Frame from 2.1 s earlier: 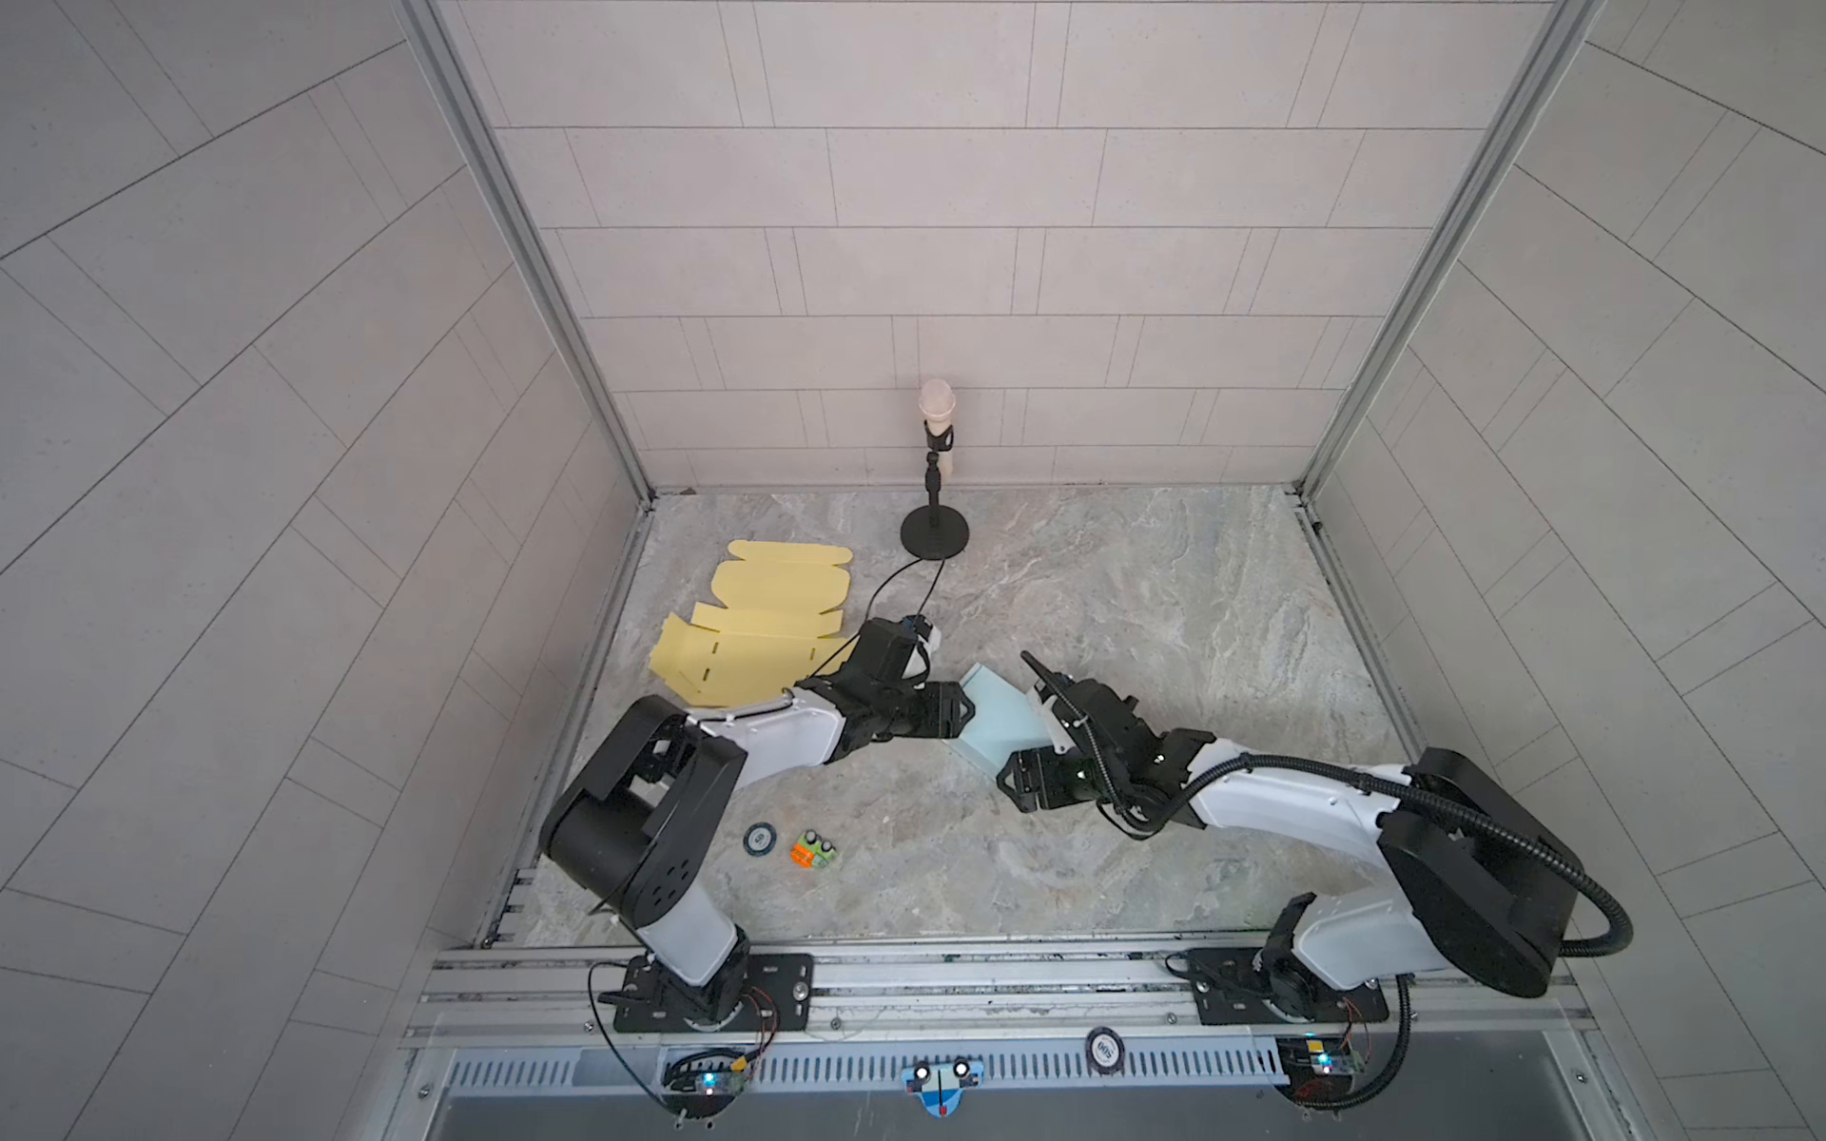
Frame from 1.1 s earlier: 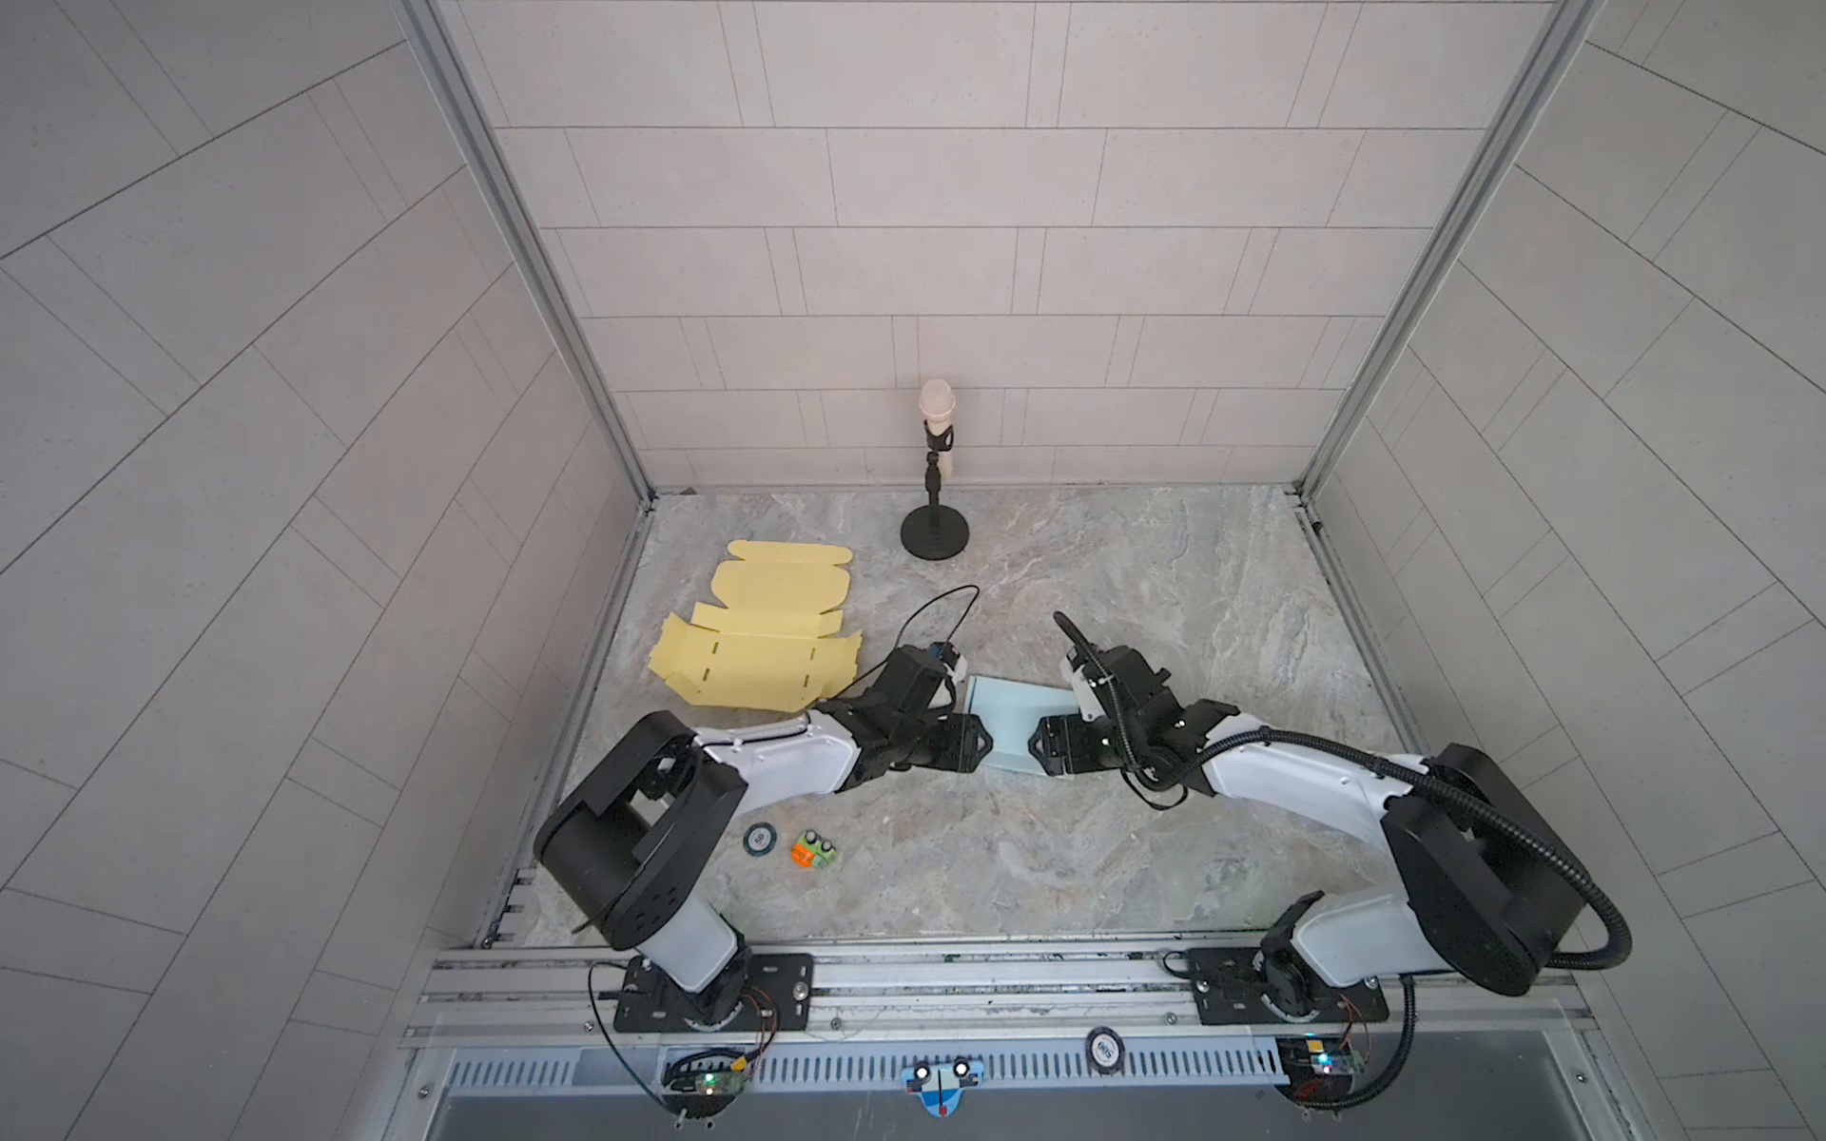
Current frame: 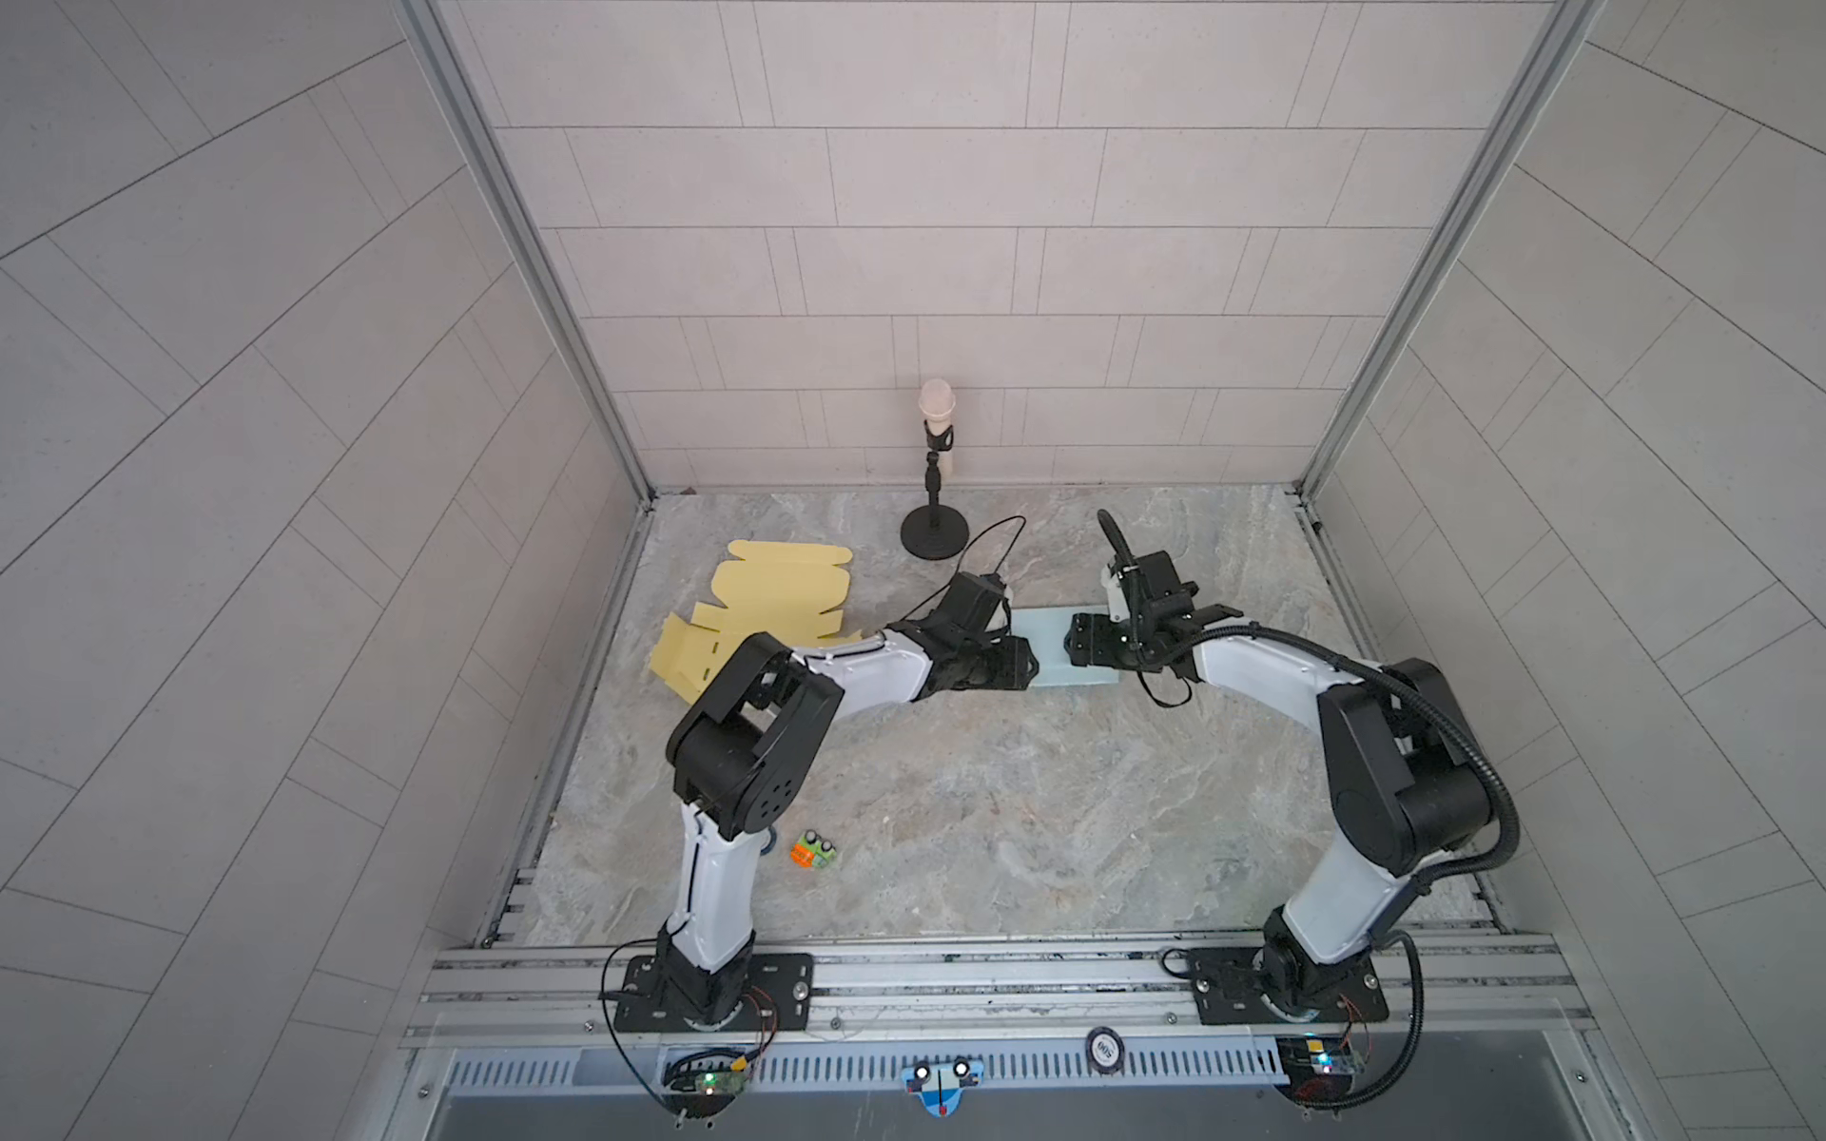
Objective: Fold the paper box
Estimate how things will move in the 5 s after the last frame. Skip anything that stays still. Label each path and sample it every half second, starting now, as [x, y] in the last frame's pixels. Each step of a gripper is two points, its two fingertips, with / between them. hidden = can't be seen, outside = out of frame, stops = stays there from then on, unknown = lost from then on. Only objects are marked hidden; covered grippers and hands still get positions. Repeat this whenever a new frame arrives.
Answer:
light blue paper box: [1064, 645] [1058, 608] [1053, 579] stops
yellow paper box blank: [762, 633] [762, 633] [762, 633] [762, 633] [762, 633] [762, 633] [762, 633] [781, 644] [827, 670] [845, 693] [849, 698]
left gripper: [1038, 659]/[1033, 673] [1035, 617]/[1030, 632] [1031, 585]/[1025, 599] [1041, 588]/[1035, 599] [1024, 595]/[1021, 606] [915, 625]/[917, 643] [868, 657]/[874, 683] [894, 676]/[898, 701] [967, 705]/[967, 727] [970, 690]/[970, 713] [948, 742]/[944, 767]
right gripper: [1067, 633]/[1067, 648] [1058, 594]/[1058, 610] [1052, 565]/[1052, 579] [1048, 570]/[1046, 585] [1062, 568]/[1062, 582] [1021, 609]/[1024, 626] [977, 680]/[982, 703] [986, 712]/[992, 735] [1019, 739]/[1024, 762] [1041, 747]/[1047, 770] [1036, 745]/[1041, 768]

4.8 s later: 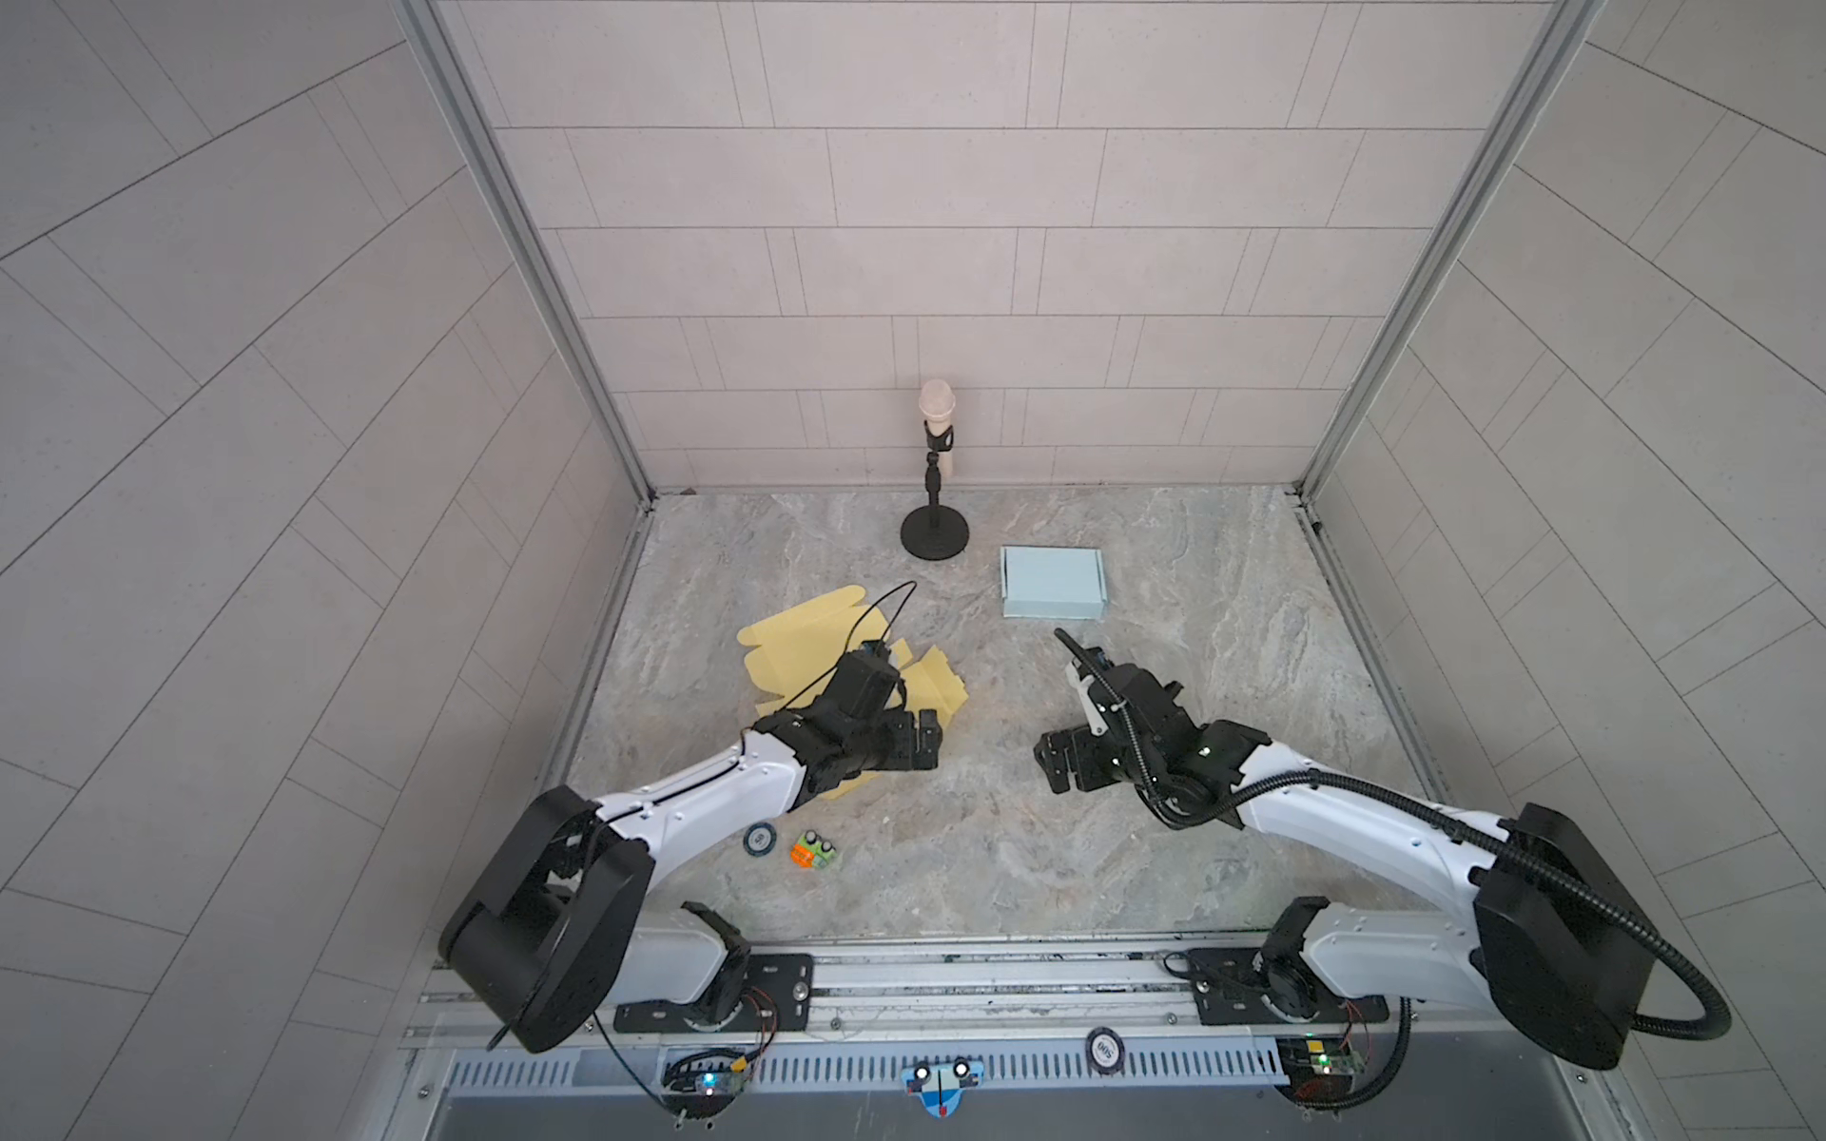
yellow paper box blank: [847, 696] [850, 702] [917, 728] [951, 735] [956, 738] [963, 739] [974, 741] [976, 742] [980, 746] [1000, 756] [1005, 763]
left gripper: [941, 727]/[939, 753] [959, 764]/[953, 787] [1056, 764]/[1050, 783] [1060, 739]/[1054, 754] [987, 747]/[981, 763] [977, 762]/[971, 776] [999, 776]/[996, 790] [1007, 779]/[1001, 793] [1007, 779]/[1001, 793] [993, 747]/[990, 761] [1007, 712]/[1004, 726]
right gripper: [1036, 747]/[1041, 770] [1036, 742]/[1041, 764] [1102, 723]/[1108, 757] [1106, 735]/[1114, 763] [1065, 739]/[1072, 758] [1037, 757]/[1041, 772] [1053, 755]/[1056, 769] [1068, 751]/[1068, 765] [1079, 752]/[1079, 767] [1095, 733]/[1097, 754] [1097, 731]/[1100, 754]

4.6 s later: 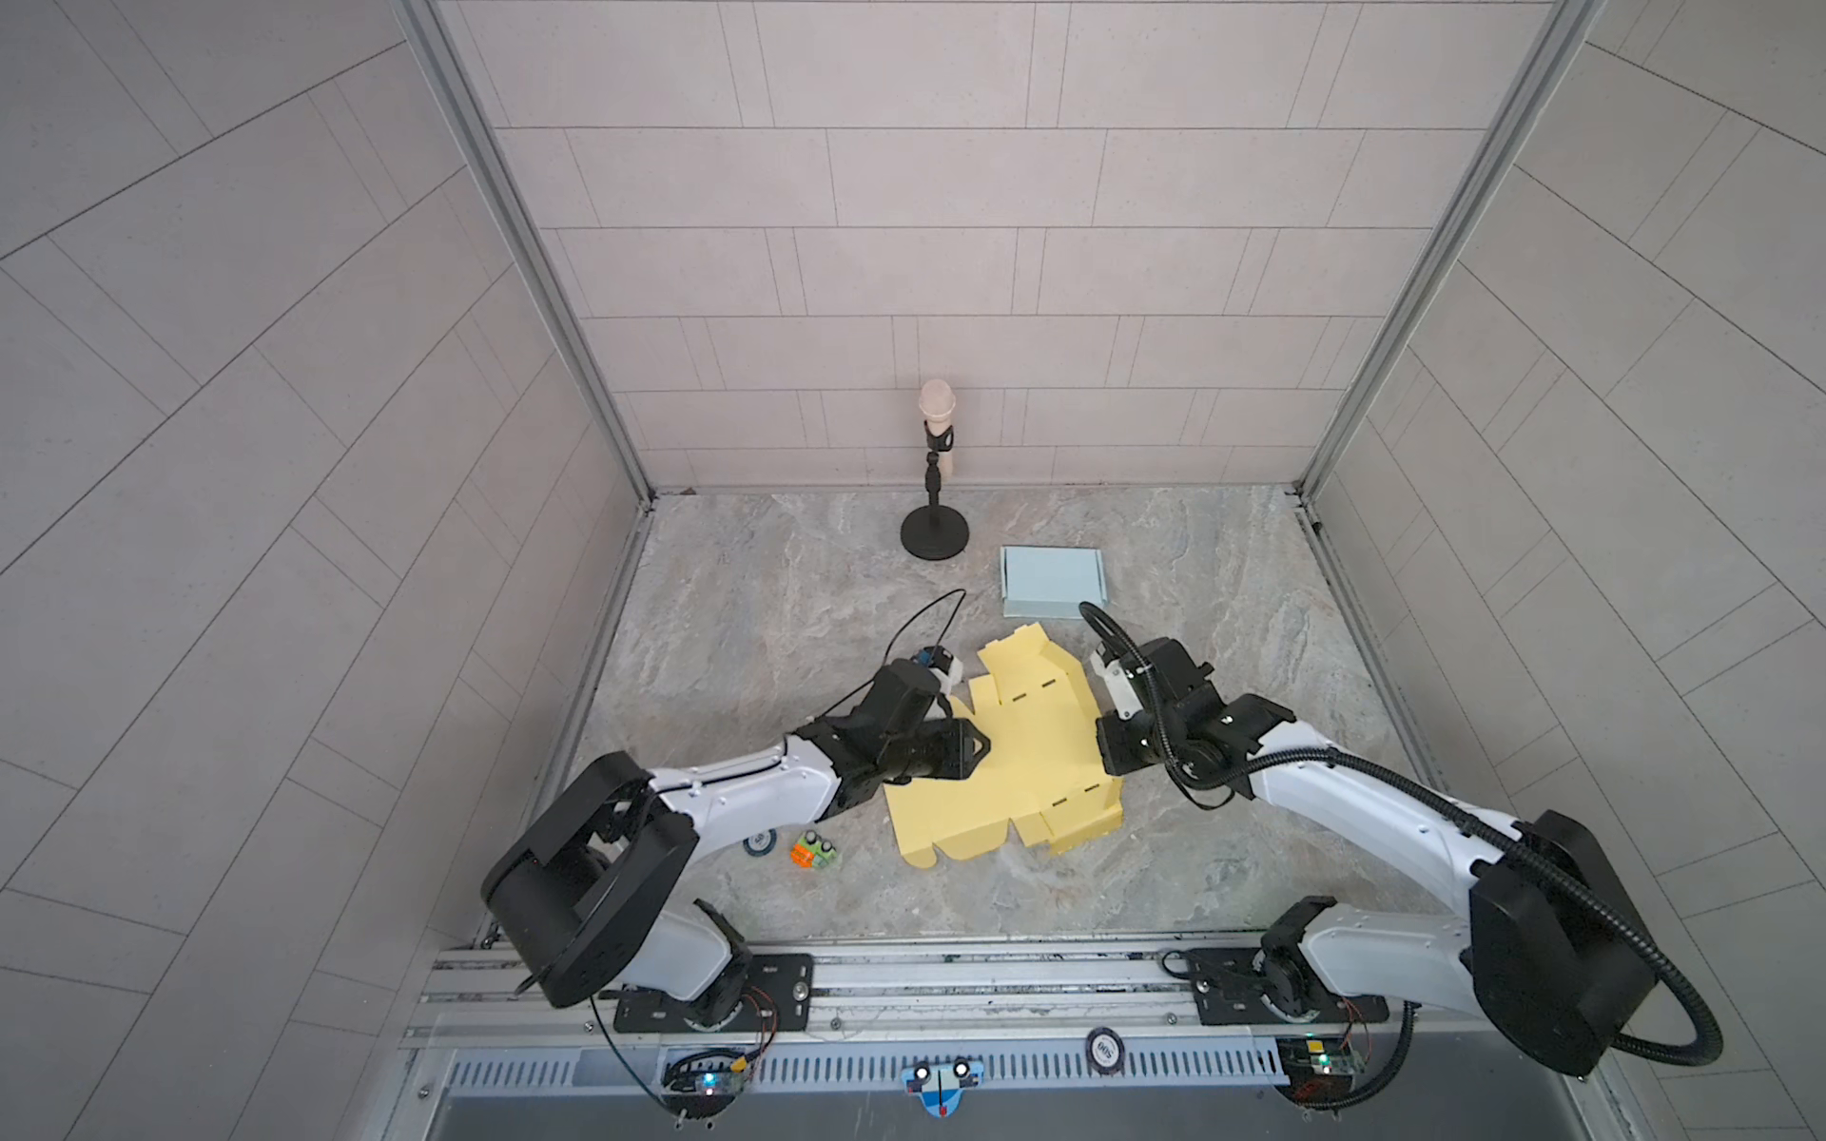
left gripper: [990, 739]/[987, 753] [1011, 706]/[1008, 719] [1032, 673]/[1029, 685] [1049, 662]/[1046, 674] [1036, 690]/[1033, 705] [955, 700]/[952, 718] [951, 708]/[948, 725] [964, 719]/[961, 734] [978, 721]/[975, 736] [927, 661]/[921, 679] [917, 650]/[912, 669]
right gripper: [1099, 727]/[1101, 750] [1096, 732]/[1100, 755] [1094, 736]/[1099, 759] [1089, 739]/[1095, 760] [1083, 742]/[1091, 764] [1074, 742]/[1083, 762] [1066, 742]/[1075, 762] [1059, 742]/[1068, 762] [1041, 739]/[1052, 759] [993, 722]/[1002, 741] [955, 734]/[967, 751]

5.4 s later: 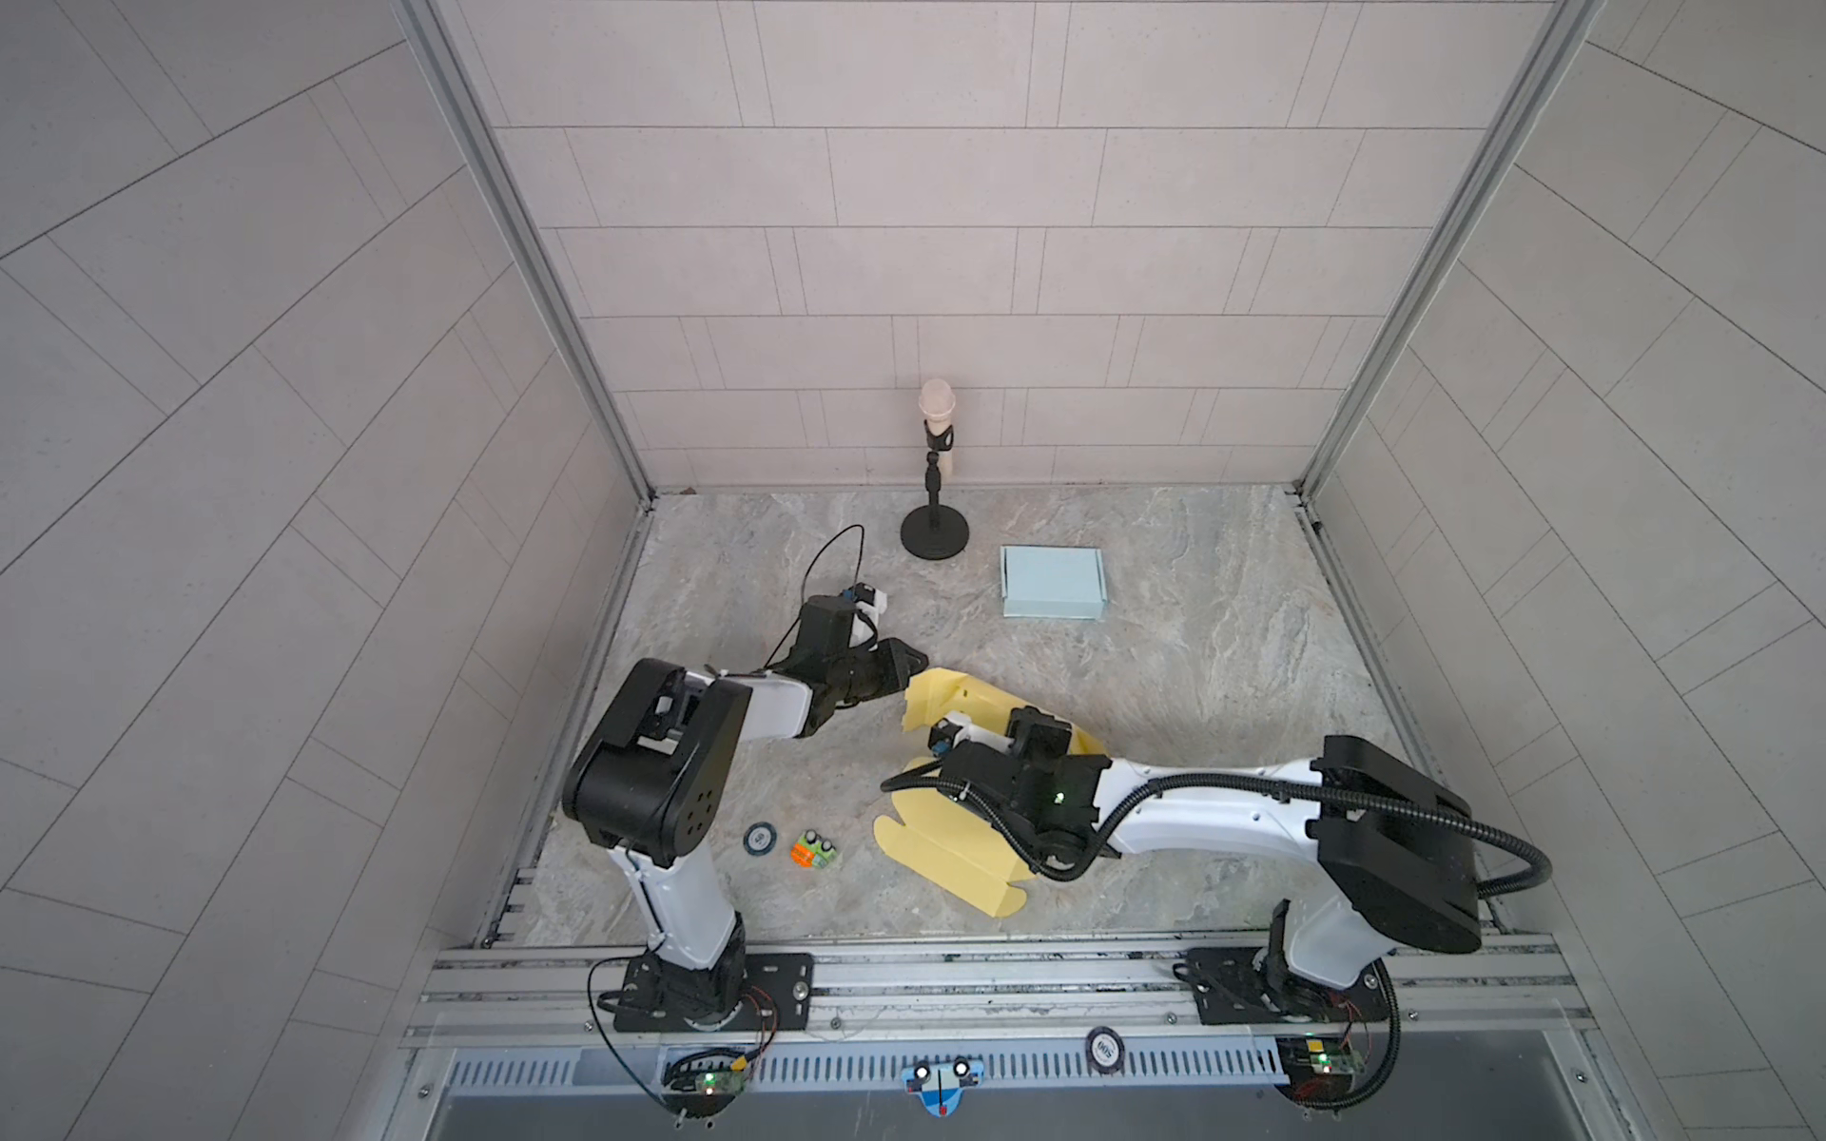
left gripper: [927, 656]/[924, 673] [931, 691]/[928, 708] [935, 726]/[932, 743] [936, 745]/[933, 760] [943, 762]/[940, 778] [954, 760]/[950, 777] stops
right gripper: [936, 739]/[947, 756] [931, 753]/[942, 770] [925, 767]/[937, 784] [922, 780]/[934, 797] [927, 783]/[936, 802] [926, 790]/[936, 809] [920, 799]/[931, 816] [916, 799]/[928, 816] [911, 799]/[923, 816] [981, 758]/[995, 779] [1003, 743]/[1022, 772]

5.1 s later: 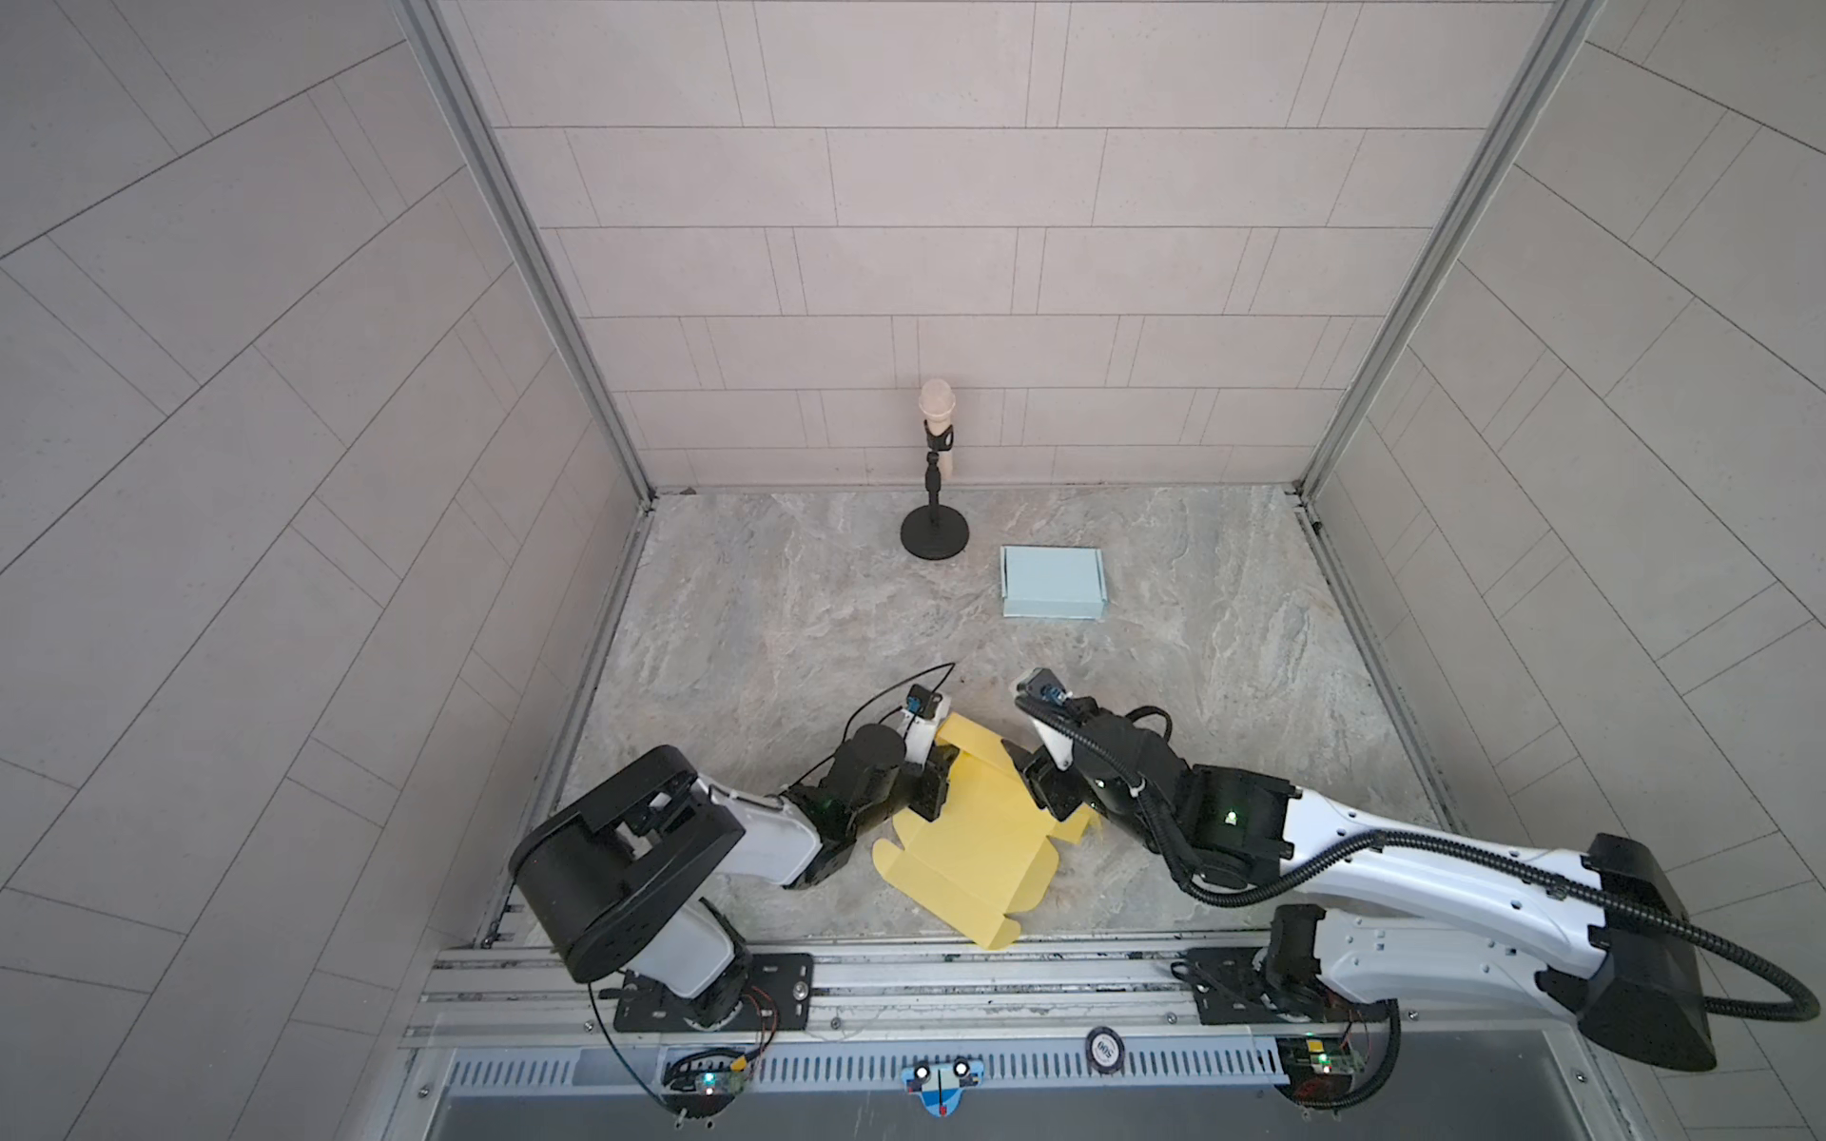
left gripper: [959, 747]/[947, 770] [956, 745]/[947, 767] [953, 742]/[947, 764] [956, 745]/[950, 767] [953, 750]/[947, 770] [950, 753]/[944, 773] [950, 750]/[944, 770] [943, 745]/[940, 768] [930, 733]/[932, 758] stops
right gripper: [1004, 742]/[1024, 773] [962, 742]/[973, 762] [959, 742]/[970, 759] [959, 742]/[970, 759] [956, 750]/[967, 764] [953, 753]/[964, 770] [956, 753]/[967, 770] [1001, 722]/[1015, 742] [1033, 721]/[1045, 747] stops

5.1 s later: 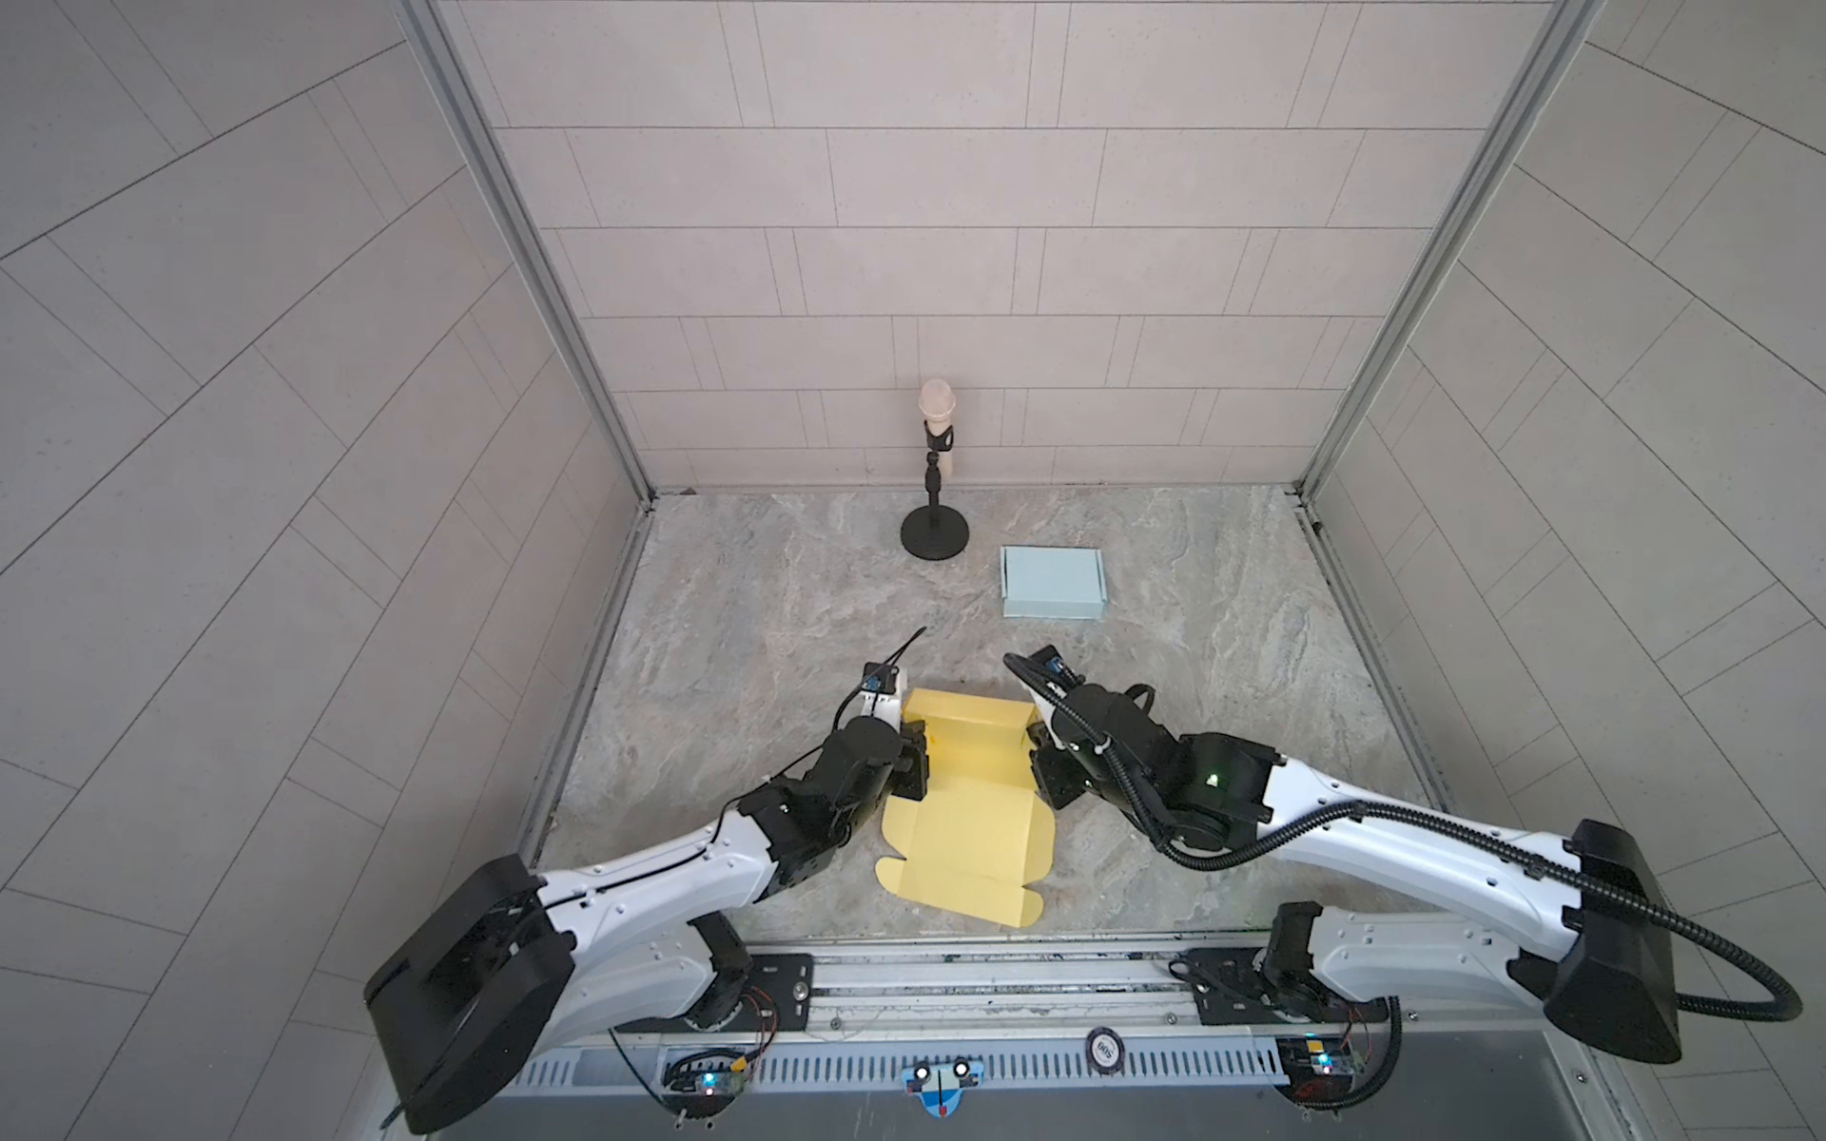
yellow paper box blank: [970, 804] [967, 792] [959, 762] [961, 767] [964, 772] [967, 778] [967, 781] [965, 784] [962, 787] stops
left gripper: [924, 725]/[927, 747] [917, 714]/[917, 736] [899, 696]/[893, 716] [905, 697]/[898, 716] [912, 699]/[903, 716] [918, 699]/[909, 716] stops
right gripper: [1027, 727]/[1036, 756] [1035, 728]/[1056, 740] [1061, 745]/[1107, 716] [1048, 738]/[1093, 711] [1035, 732]/[1079, 706] [1021, 726]/[1062, 702] [1014, 727]/[1054, 713] [1013, 727]/[1053, 716] [1040, 730]/[1071, 702] [1056, 729]/[1087, 703] [1027, 750]/[1050, 725]

